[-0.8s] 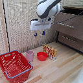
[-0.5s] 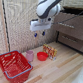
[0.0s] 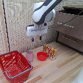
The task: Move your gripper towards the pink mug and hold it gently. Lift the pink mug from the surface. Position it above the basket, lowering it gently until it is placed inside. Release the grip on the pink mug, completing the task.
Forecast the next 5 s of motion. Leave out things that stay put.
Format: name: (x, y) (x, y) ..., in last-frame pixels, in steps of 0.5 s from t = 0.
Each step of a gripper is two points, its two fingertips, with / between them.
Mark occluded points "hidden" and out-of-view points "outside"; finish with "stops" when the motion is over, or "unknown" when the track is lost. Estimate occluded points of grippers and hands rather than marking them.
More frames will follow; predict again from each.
pink mug: (30, 56) (30, 56) (30, 56) (30, 56) (29, 56) (29, 54) (28, 52) (28, 49) (27, 43) (24, 36) (18, 35)
gripper: (41, 39)/(34, 41) (39, 44)/(32, 46) (39, 49)/(32, 51) (38, 53)/(31, 55) (37, 55)/(29, 57) (35, 56)/(30, 57) (33, 55)/(32, 55) (33, 48)/(32, 48) (32, 42)/(32, 43) (29, 35)/(28, 35) (23, 34)/(23, 34)

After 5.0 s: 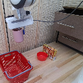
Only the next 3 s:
pink mug: (18, 35) (14, 41) (13, 48) (14, 56) (13, 64) (13, 70) (13, 69)
gripper: (23, 34)/(23, 34) (18, 38)/(17, 38) (18, 46)/(18, 46) (19, 54)/(19, 54) (20, 61)/(19, 61) (22, 62)/(16, 64) (23, 55)/(13, 57)

